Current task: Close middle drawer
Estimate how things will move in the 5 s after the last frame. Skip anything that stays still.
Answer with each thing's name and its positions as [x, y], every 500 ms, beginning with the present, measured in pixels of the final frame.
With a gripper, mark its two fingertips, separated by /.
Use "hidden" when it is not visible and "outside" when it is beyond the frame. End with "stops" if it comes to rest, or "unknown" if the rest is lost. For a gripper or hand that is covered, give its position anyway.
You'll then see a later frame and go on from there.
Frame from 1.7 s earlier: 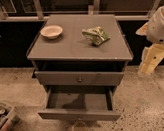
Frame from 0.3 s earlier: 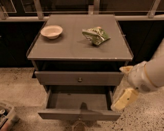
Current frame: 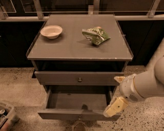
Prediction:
robot gripper: [115, 78]/[105, 115] [114, 81]/[104, 118] [113, 93]/[100, 128] [107, 105]/[98, 124] [103, 111]/[97, 122] [100, 114]/[97, 120] [97, 116]/[97, 118] [95, 118]/[95, 119] [94, 120]/[94, 122] [93, 120]/[93, 122] [93, 118]/[92, 120]

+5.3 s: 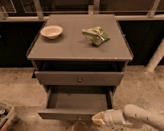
gray drawer with metal knob: [79, 103] [80, 103] [80, 102] [80, 100] [80, 99] [80, 97] [80, 96] [80, 96] [80, 95] [80, 94] [80, 92]
robot gripper: [92, 117]/[92, 119] [93, 118]/[93, 119] [93, 116]/[93, 118] [92, 112]/[92, 114] [90, 109]/[90, 110] [91, 106]/[91, 108] [92, 106]/[91, 108] [93, 104]/[92, 105] [94, 100]/[94, 101] [97, 97]/[96, 98] [99, 94]/[99, 96]

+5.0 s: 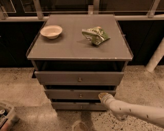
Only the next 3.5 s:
robot gripper: [99, 94]/[99, 96] [99, 95]/[99, 96] [100, 94]/[100, 96] [105, 95]/[104, 97] [107, 97]/[106, 98] [107, 99]/[107, 100] [108, 99]/[107, 100] [117, 95]/[102, 105]

